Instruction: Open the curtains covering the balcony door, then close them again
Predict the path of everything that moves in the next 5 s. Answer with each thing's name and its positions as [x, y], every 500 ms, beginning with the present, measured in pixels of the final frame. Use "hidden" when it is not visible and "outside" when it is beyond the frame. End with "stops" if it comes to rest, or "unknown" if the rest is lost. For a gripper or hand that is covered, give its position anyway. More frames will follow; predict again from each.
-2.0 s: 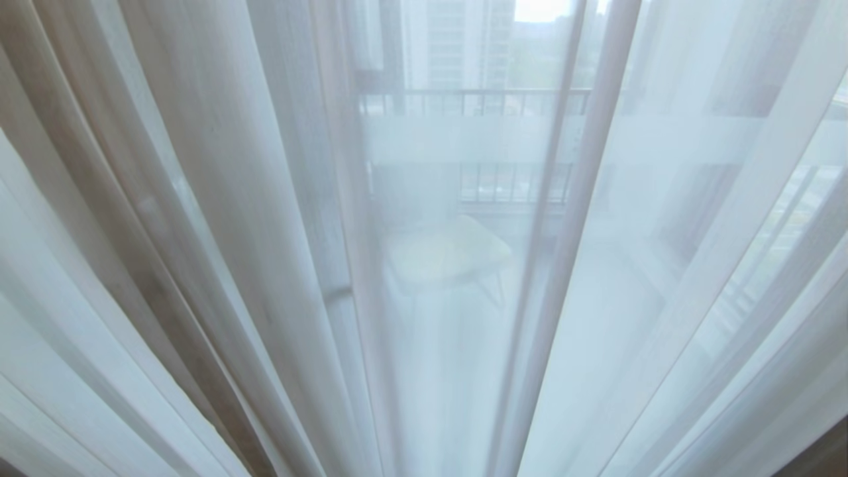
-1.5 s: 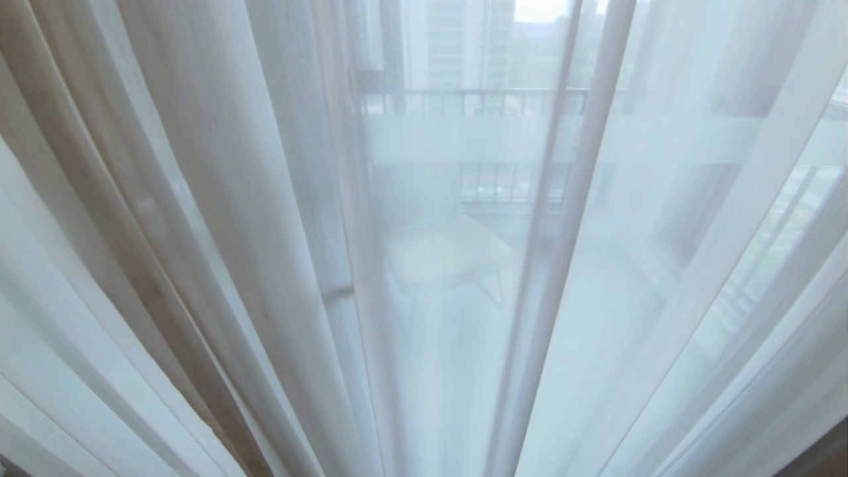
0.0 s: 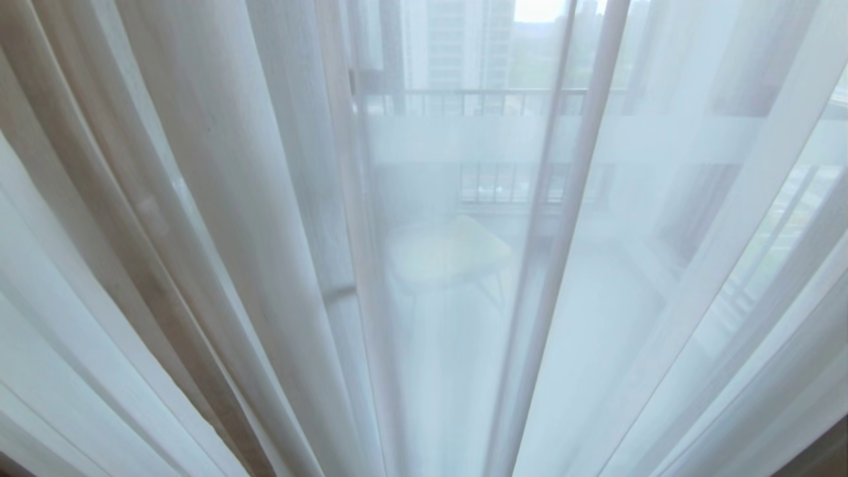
grey-beige heavy curtain panel: [825, 457] [825, 457] [825, 457] [825, 457] [819, 452] [801, 428] [786, 391] [767, 345] [751, 307] stops

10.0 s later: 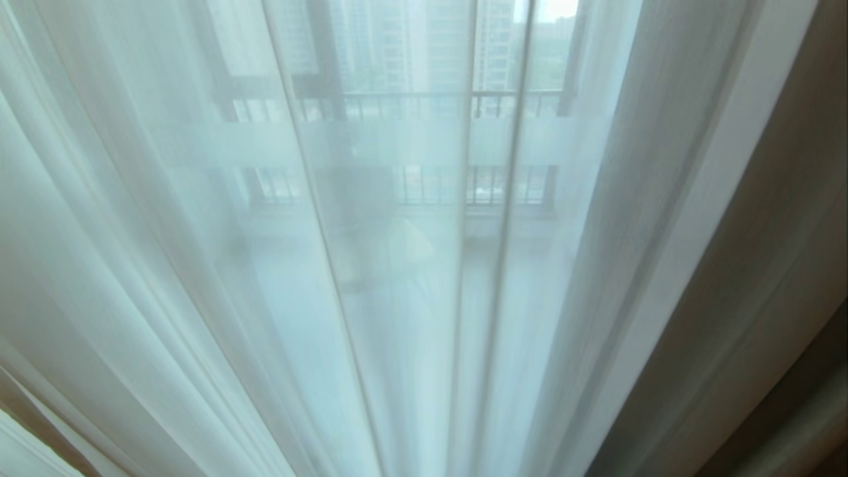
grey-beige heavy curtain panel: [751, 307] [758, 318] [767, 332] [762, 323] [723, 271] [695, 256] [675, 249] [669, 246] [692, 255] [730, 268] [744, 270]

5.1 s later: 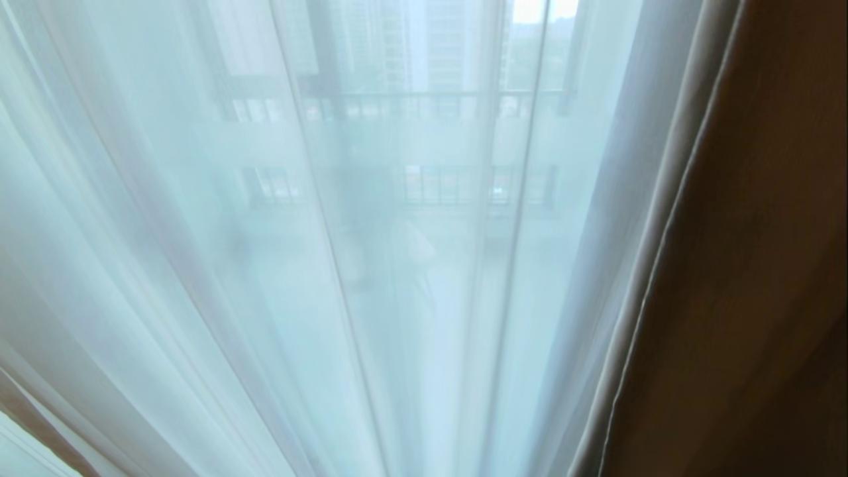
grey-beige heavy curtain panel: [746, 270] [677, 250] [608, 231] [538, 226] [482, 222] [457, 223] [445, 227] [435, 232] [429, 236] stops

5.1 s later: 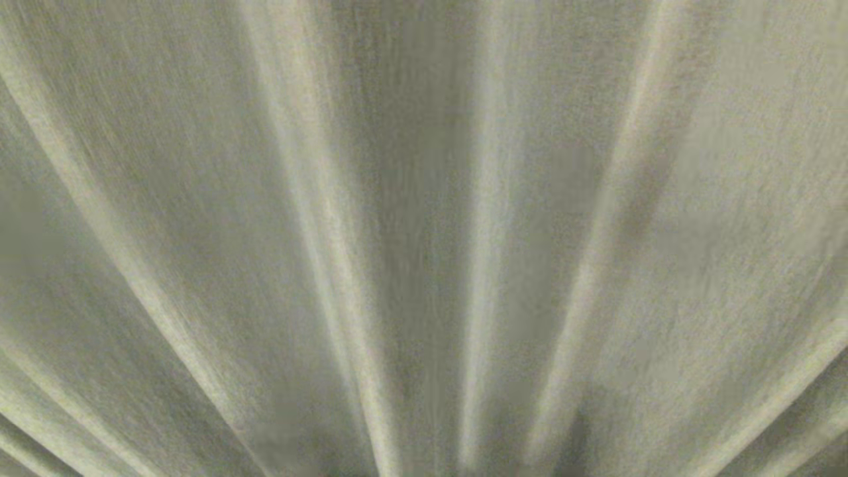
grey-beige heavy curtain panel: [425, 237] [425, 237] [425, 237] [425, 237] [428, 236] [433, 234] [443, 230] [468, 227] [516, 227] [569, 229] [637, 239]
grey-beige heavy curtain panel: [8, 469] [12, 466] [13, 465] [13, 465] [26, 452] [41, 437] [57, 413] [79, 371] [111, 311] [149, 260] [214, 244]

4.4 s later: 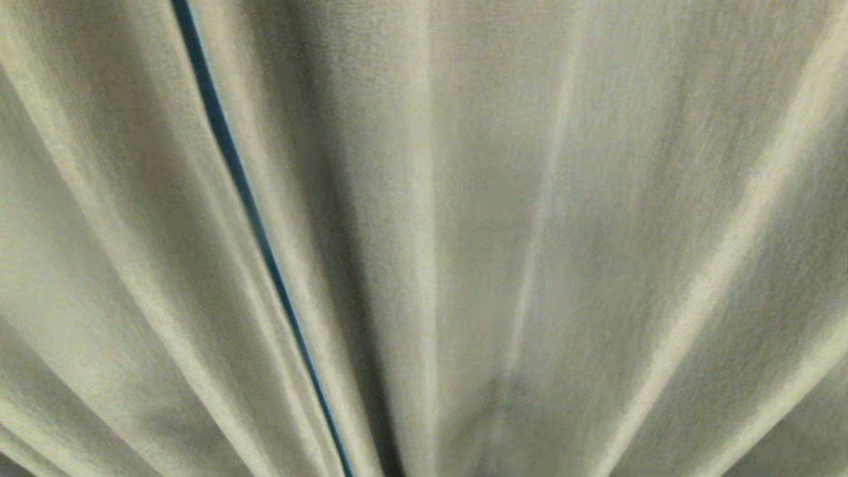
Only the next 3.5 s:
grey-beige heavy curtain panel: [555, 227] [623, 237] [675, 245] stops
grey-beige heavy curtain panel: [136, 264] [201, 247] [249, 235] stops

